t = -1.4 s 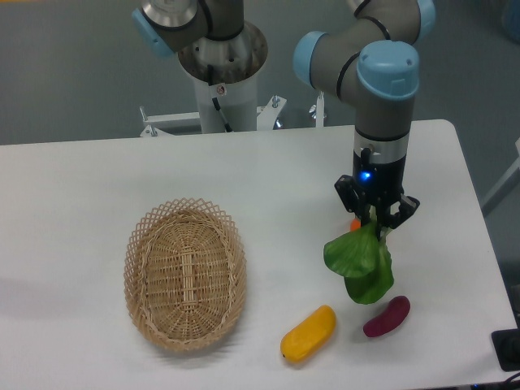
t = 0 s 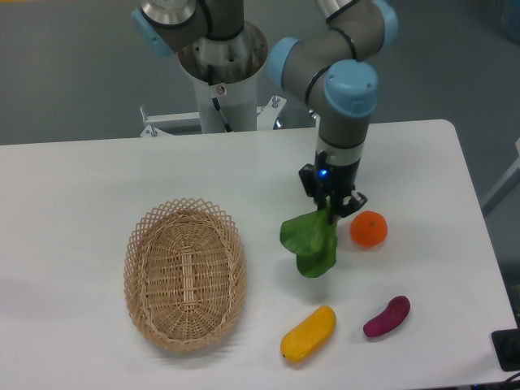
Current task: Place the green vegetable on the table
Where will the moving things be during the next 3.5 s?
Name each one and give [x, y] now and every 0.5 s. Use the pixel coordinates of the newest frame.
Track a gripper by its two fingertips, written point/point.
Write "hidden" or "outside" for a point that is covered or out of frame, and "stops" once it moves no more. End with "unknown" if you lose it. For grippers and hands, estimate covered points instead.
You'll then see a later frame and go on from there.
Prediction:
green leafy bok choy: [313, 240] [302, 260] [301, 268] [302, 271] [308, 277] stops
gripper: [334, 218]/[321, 210] [318, 245]/[306, 237] [321, 249]/[309, 241] [322, 250]/[307, 241] [352, 259]/[313, 238] [443, 254]/[390, 239] [486, 212]/[435, 195] [490, 198]/[443, 179]

